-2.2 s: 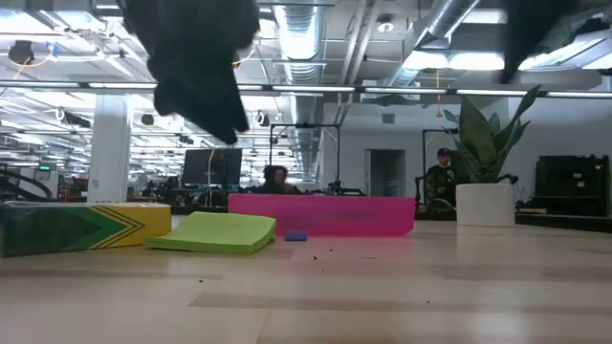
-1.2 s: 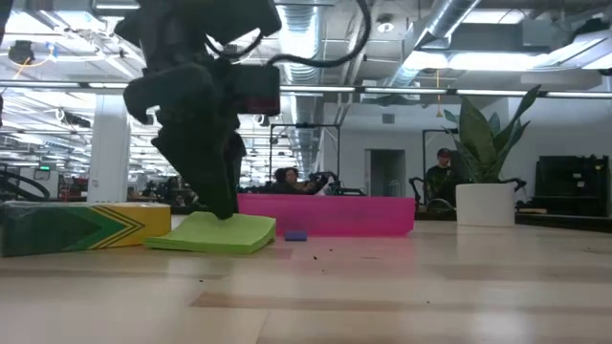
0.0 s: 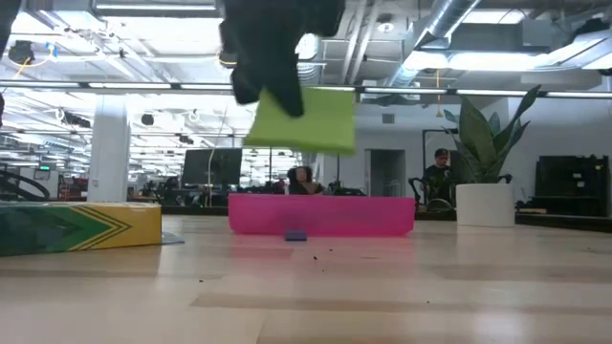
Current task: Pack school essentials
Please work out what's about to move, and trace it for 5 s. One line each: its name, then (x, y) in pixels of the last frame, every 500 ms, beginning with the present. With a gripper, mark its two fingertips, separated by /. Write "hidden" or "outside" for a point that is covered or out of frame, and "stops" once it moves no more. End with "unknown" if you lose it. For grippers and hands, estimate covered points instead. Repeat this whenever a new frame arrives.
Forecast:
green sticky note pad: (301, 119) (339, 130) (358, 179) (360, 199) (361, 209) stops
robot's left gripper: (300, 115)/(300, 112) (339, 102)/(340, 101) (354, 179)/(356, 178) (359, 184)/(363, 182) (353, 182)/(364, 177) (316, 123)/(322, 113) (151, 136)/(107, 131) (15, 144)/(8, 125) (61, 197)/(71, 183) (44, 242)/(56, 221) (41, 216)/(62, 177)

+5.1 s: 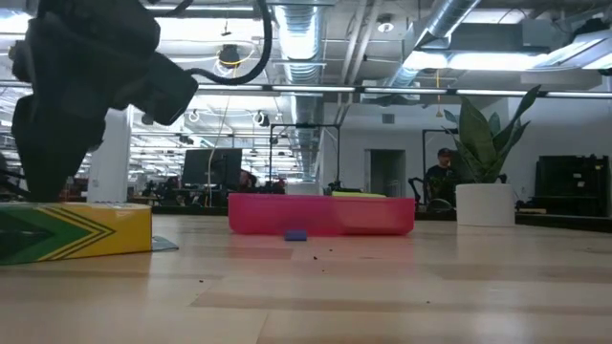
green and yellow crayon box: (66, 231) (66, 231) (66, 231) (66, 231) (66, 231) (66, 231) (66, 231) (66, 231) (66, 231) (56, 229) (50, 227)
robot's left gripper: (40, 205)/(58, 168) (101, 175)/(138, 127) (104, 173)/(143, 123) (124, 176)/(159, 137) (118, 177)/(146, 132) (114, 156)/(137, 85) (79, 101)/outside (114, 124)/(136, 67) (65, 204)/(52, 206) (37, 196)/(47, 211) (38, 203)/(55, 218)

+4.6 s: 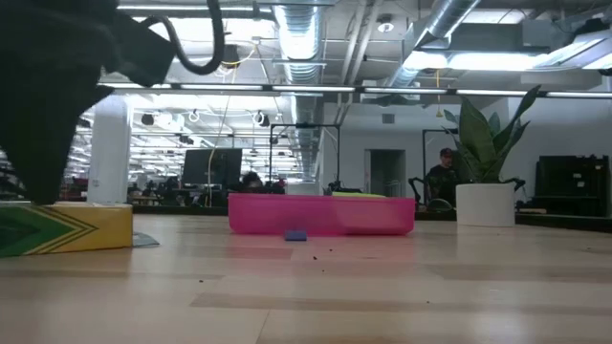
green and yellow crayon box: (54, 228) (49, 226) (47, 226) (46, 226) (42, 225) (44, 225) (44, 224) (84, 182) (153, 135) (260, 143) (292, 169)
robot's left gripper: (32, 183)/(43, 199) (39, 199)/(57, 218) (41, 192)/(55, 217) (57, 191)/(71, 216) (30, 232)/(36, 264) (45, 234)/(51, 260) (50, 226)/(58, 248) (53, 226)/(60, 242) (195, 129)/(212, 120) (312, 120)/(323, 111) (299, 172)/(303, 171)

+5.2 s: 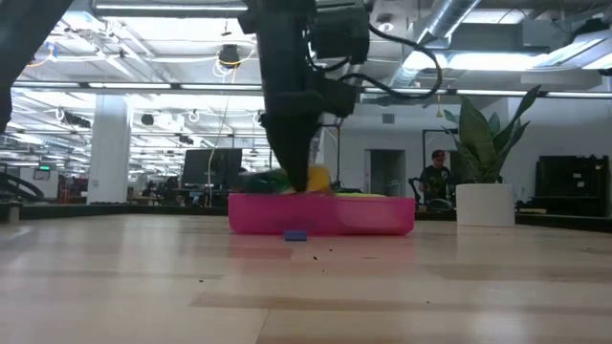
green and yellow crayon box: (285, 184) (283, 198) (281, 212) stops
purple eraser: (295, 235) (295, 235) (295, 235) (295, 235) (295, 235) (295, 235) (295, 235) (295, 235) (291, 235) (314, 238) (326, 239)
robot's left gripper: (297, 185)/(301, 186) (288, 198)/(292, 199) (277, 153)/(291, 144) (277, 131)/(339, 116) (276, 200)/(346, 199) (262, 206)/(334, 201) (253, 217)/(325, 213) (262, 236)/(321, 235) (291, 235)/(295, 235) (321, 197)/(323, 197) (339, 176)/(349, 175)

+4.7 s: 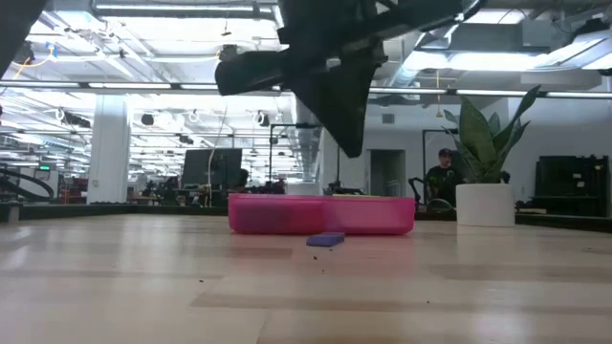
purple eraser: (326, 239) (326, 239) (326, 239) (325, 239) (338, 186) (310, 213) (288, 246) stops
robot's left gripper: (352, 156)/(352, 156) (318, 195)/(349, 194) (310, 243)/(360, 236) (313, 268)/(317, 268) (333, 195)/(334, 194) (335, 67)/(335, 67) (303, 137)/(315, 133) (284, 195)/(320, 206) (263, 49)/outside outside (268, 108)/(288, 65)

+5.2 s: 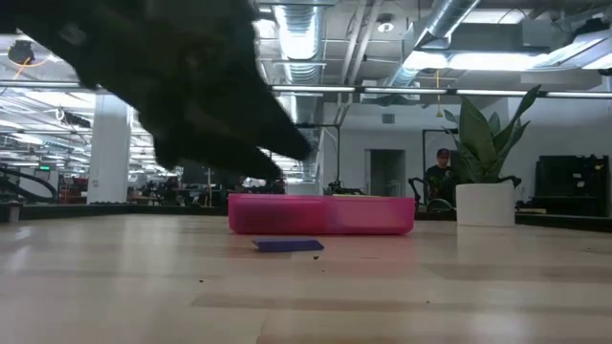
purple eraser: (288, 246) (288, 246) (287, 232) (287, 184) (291, 121) (287, 160) (292, 183) (294, 200) hidden hidden hidden
robot's left gripper: (275, 169)/(298, 148) (285, 243)/(312, 245) (284, 279)/(288, 281) (323, 163)/(328, 160) (313, 114)/(316, 114) (300, 170)/(302, 170) (304, 193)/(306, 194) (305, 200)/(308, 201) (307, 183)/(315, 182) outside outside

